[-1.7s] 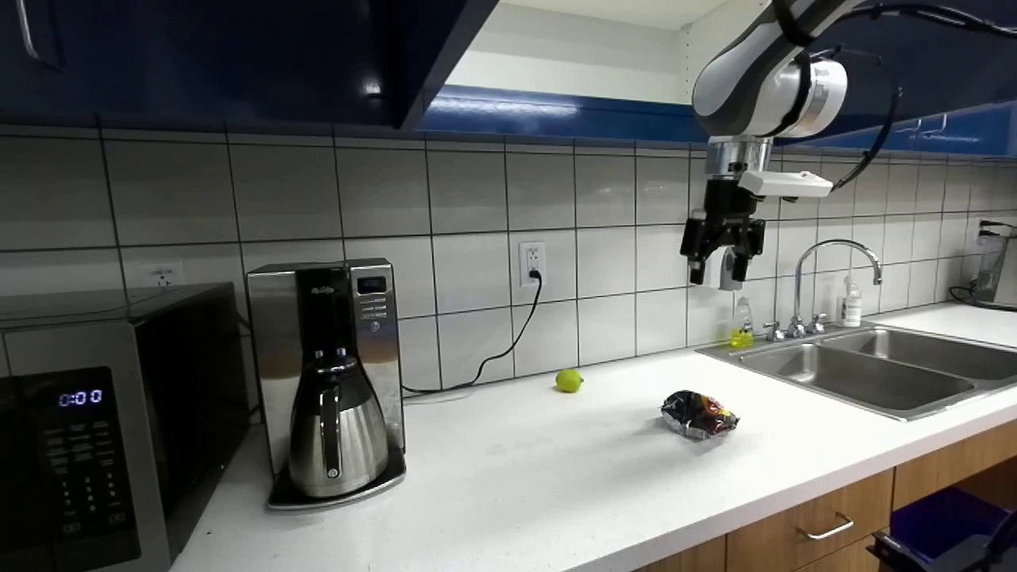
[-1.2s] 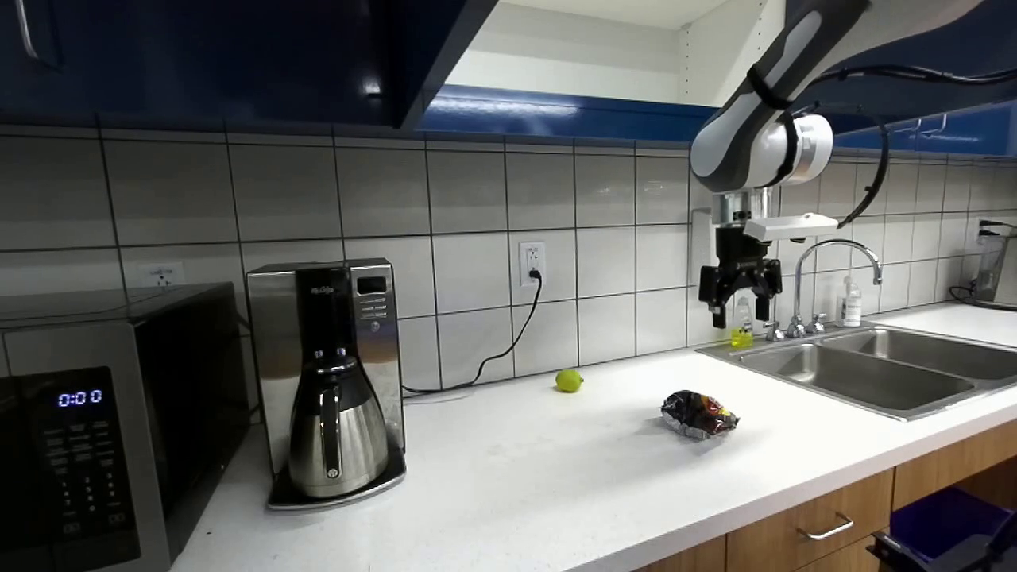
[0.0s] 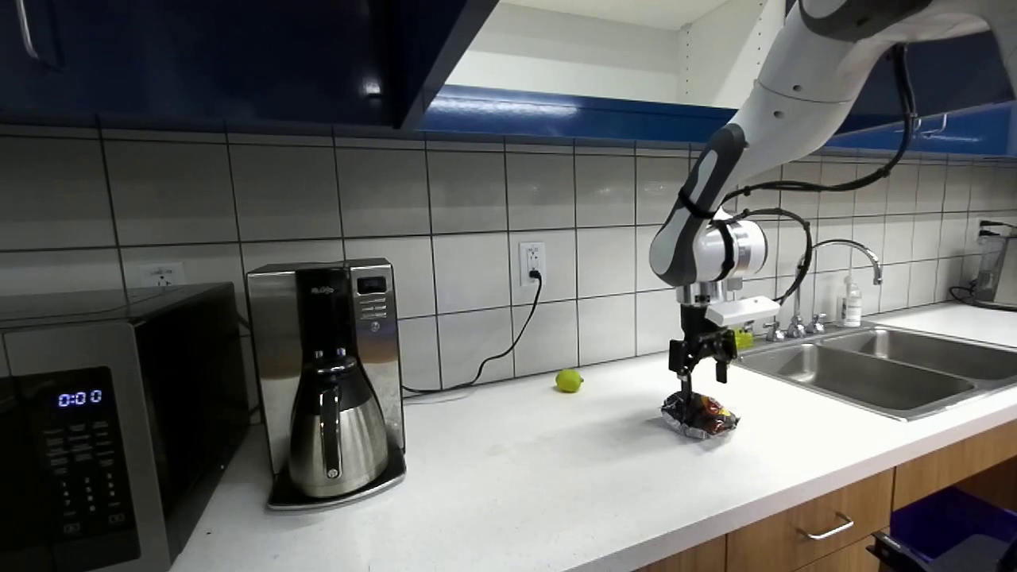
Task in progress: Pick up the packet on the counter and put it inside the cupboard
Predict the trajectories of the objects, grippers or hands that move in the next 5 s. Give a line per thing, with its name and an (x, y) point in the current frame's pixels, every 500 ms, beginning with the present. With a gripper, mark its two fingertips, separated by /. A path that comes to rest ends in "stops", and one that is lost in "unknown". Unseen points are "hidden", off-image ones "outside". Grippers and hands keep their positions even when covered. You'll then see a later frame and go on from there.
dark foil snack packet: (699, 415) (699, 415) (699, 415) (701, 416) (702, 418) (699, 409) (694, 380) (705, 351) (720, 323) (710, 246) (691, 174)
gripper: (721, 382)/(690, 393) (713, 393)/(686, 405) (708, 399)/(685, 410) (703, 411)/(694, 415) (699, 415)/(699, 415) (697, 408)/(696, 408) (689, 377)/(689, 377) (703, 361)/(702, 362) (720, 323)/(719, 323) (712, 248)/(711, 248) (687, 174)/(687, 174)

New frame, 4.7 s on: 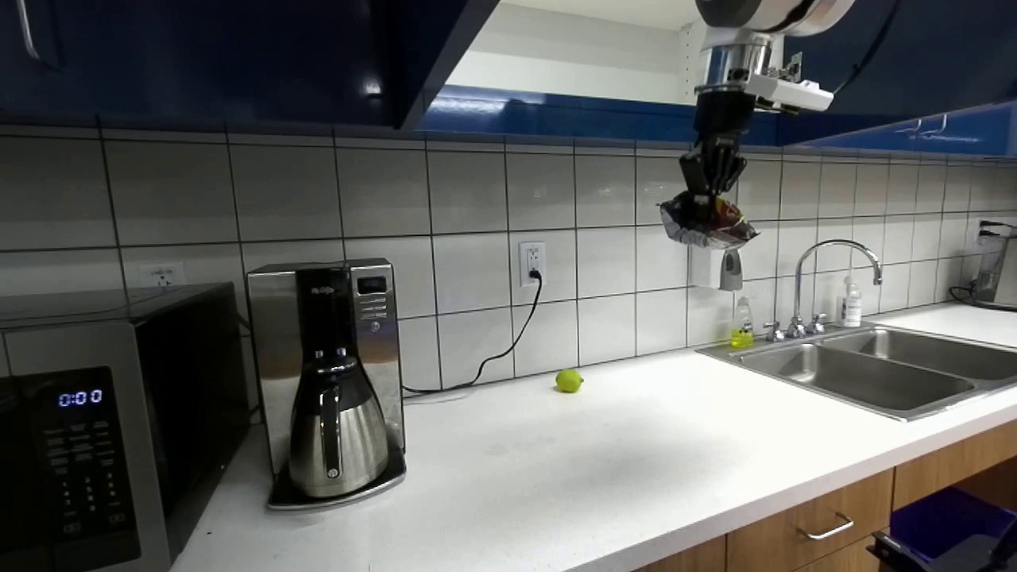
dark foil snack packet: (707, 221) (685, 153) (667, 95) (649, 73) (629, 67) (608, 61) (592, 71) (585, 73) (586, 77) stops
gripper: (704, 222)/(704, 222) (680, 149)/(679, 149) (665, 90)/(664, 90) (645, 69)/(645, 69) (625, 50)/(624, 49) (605, 54)/(605, 54) (590, 67)/(589, 67) (583, 68)/(582, 68) (585, 78)/(584, 78) (591, 86)/(577, 85) (605, 71)/(569, 69)

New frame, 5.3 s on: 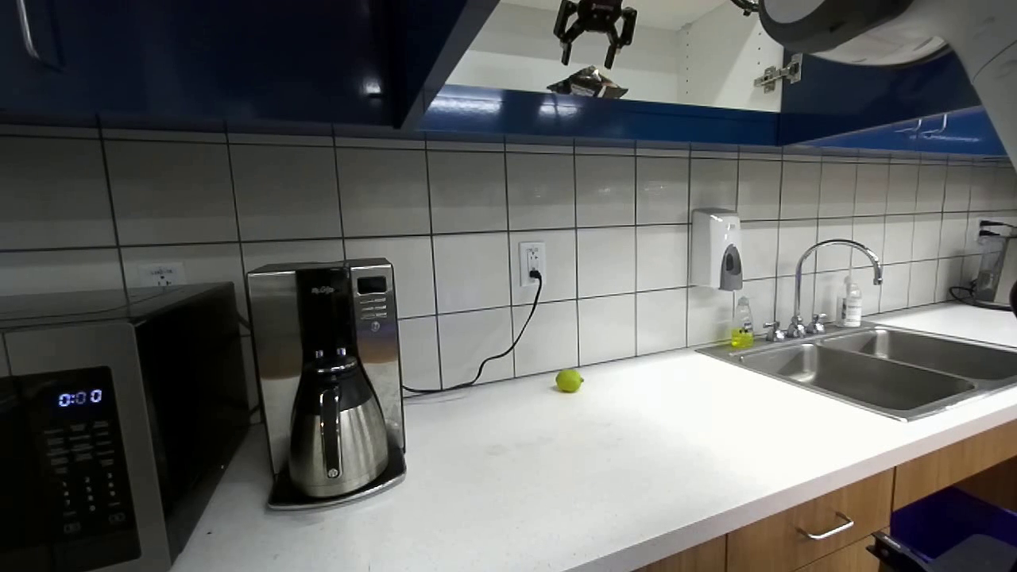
gripper: (606, 66)/(567, 64) (613, 36)/(572, 33) outside outside (667, 9)/(622, 2) (686, 53)/(641, 48) (708, 128)/(665, 126) (720, 198)/(679, 200) (723, 230)/(684, 234) (727, 245)/(689, 250) (727, 245)/(690, 250)

